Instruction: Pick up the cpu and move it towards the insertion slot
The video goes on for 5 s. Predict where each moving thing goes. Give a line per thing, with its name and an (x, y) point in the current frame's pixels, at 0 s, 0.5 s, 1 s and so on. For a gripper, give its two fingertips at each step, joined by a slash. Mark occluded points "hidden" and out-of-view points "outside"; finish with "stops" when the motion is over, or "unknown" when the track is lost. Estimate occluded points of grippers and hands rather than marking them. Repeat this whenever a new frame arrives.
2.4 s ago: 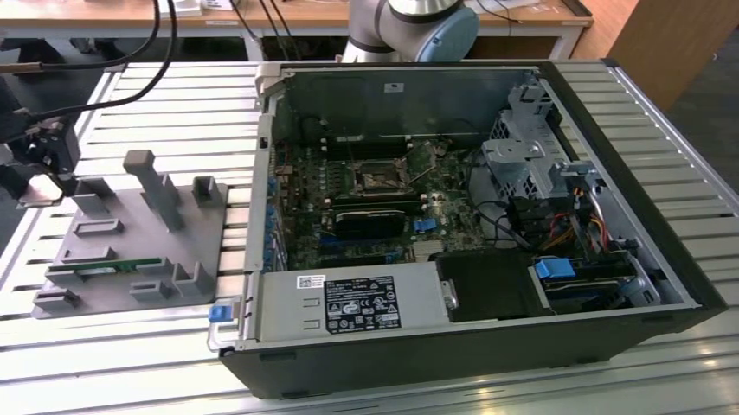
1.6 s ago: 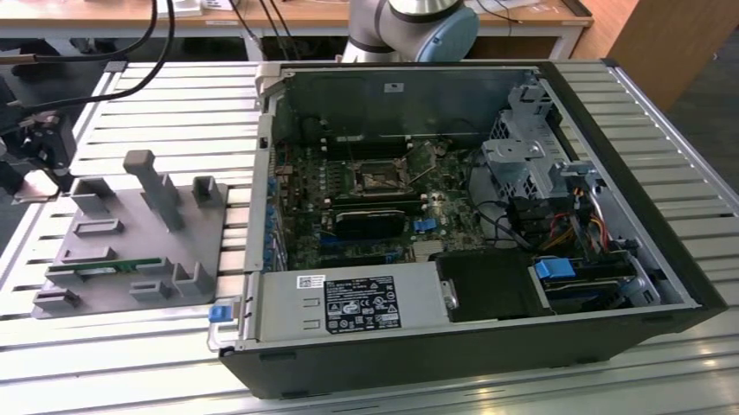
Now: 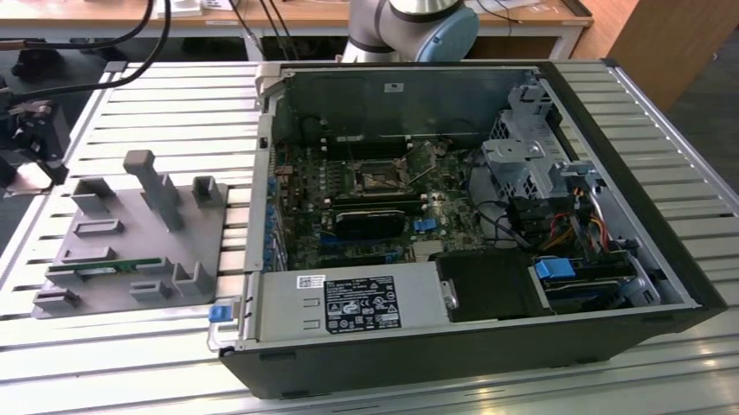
square silver CPU: (28, 179) (25, 176) (23, 174) (21, 172) (19, 170) (17, 168) (14, 165) (12, 163) (10, 161) stops
gripper: (57, 178)/(14, 180) (55, 176)/(12, 178) (54, 174)/(10, 176) (52, 172)/(8, 174) (51, 170)/(6, 173) (49, 169)/(4, 171) (48, 167)/(3, 169) (46, 165)/(0, 167) (45, 163)/outside stops

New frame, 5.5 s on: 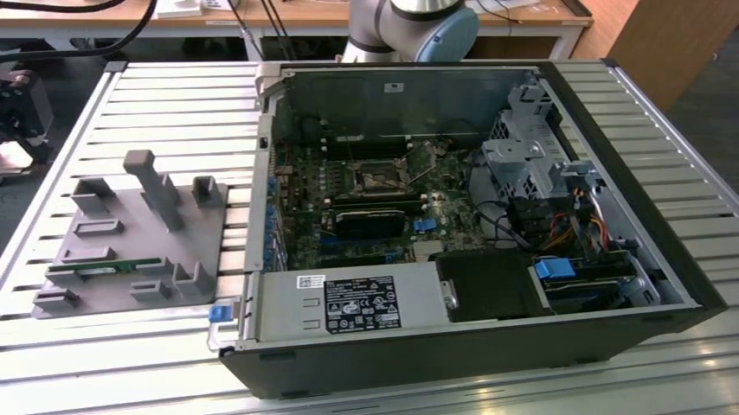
square silver CPU: (5, 156) (3, 154) (2, 152) (0, 150) (0, 148) (0, 145) (0, 143) (0, 141) (0, 139) stops
gripper: (39, 157)/outside (38, 155)/outside (36, 153)/outside (34, 151)/outside (32, 149)/outside (30, 146)/outside (28, 144)/outside (26, 142)/outside (24, 139)/outside (20, 135)/outside (16, 131)/outside

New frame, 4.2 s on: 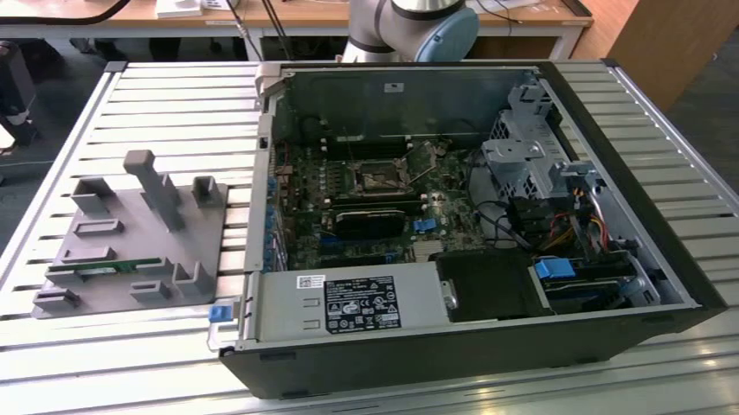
gripper: (22, 138)/outside (18, 133)/outside (15, 129)/outside (12, 126)/outside (9, 122)/outside (6, 119)/outside (4, 117)/outside (2, 114)/outside outside outside outside

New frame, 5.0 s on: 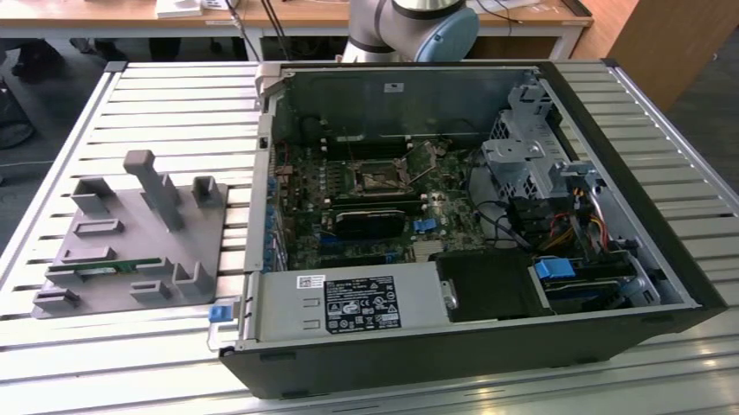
square silver CPU: hidden hidden hidden hidden hidden hidden hidden (16, 95) (30, 95) (47, 95) (63, 94)
gripper: outside outside outside outside (3, 94)/outside (15, 94)/outside (29, 93)/outside (48, 93)/outside (67, 93)/(14, 94) (82, 93)/(28, 94) (94, 93)/(42, 94)

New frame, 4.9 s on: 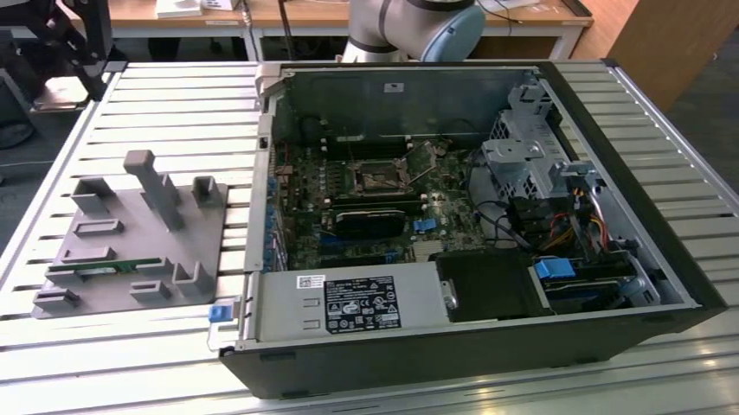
square silver CPU: (60, 95) (74, 94) (87, 94) (100, 93) (112, 93) (122, 93) (133, 93) (142, 93) (151, 93) (159, 93) (168, 93)
gripper: (92, 93)/(39, 94) (107, 93)/(55, 94) (119, 92)/(67, 94) (131, 92)/(80, 93) (142, 92)/(91, 93) (152, 92)/(101, 93) (162, 92)/(112, 93) (172, 92)/(122, 93) (180, 92)/(130, 93) (188, 91)/(139, 93) (196, 91)/(147, 92)

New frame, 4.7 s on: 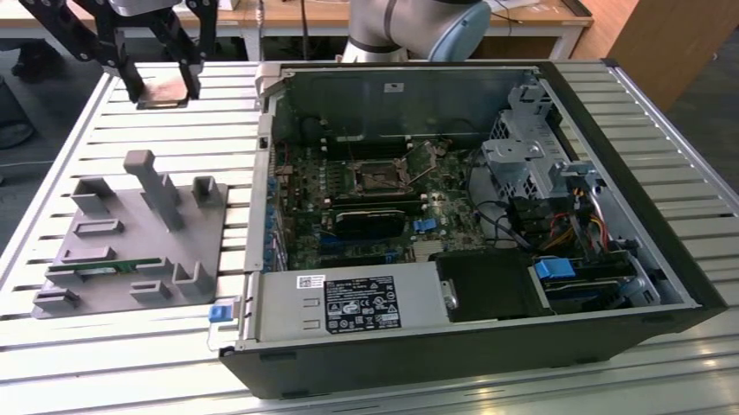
square silver CPU: (163, 93) (171, 93) (180, 92) (189, 92) (199, 92) (210, 91) (220, 91) (230, 91) (241, 91) (252, 91) (263, 90)
gripper: (192, 91)/(142, 92) (199, 91)/(150, 92) (208, 91)/(159, 92) (218, 91)/(169, 92) (228, 91)/(180, 92) (238, 90)/(190, 92) (248, 90)/(200, 91) (258, 90)/(210, 91) (268, 90)/(221, 91) (278, 90)/(231, 91) (288, 90)/(242, 91)

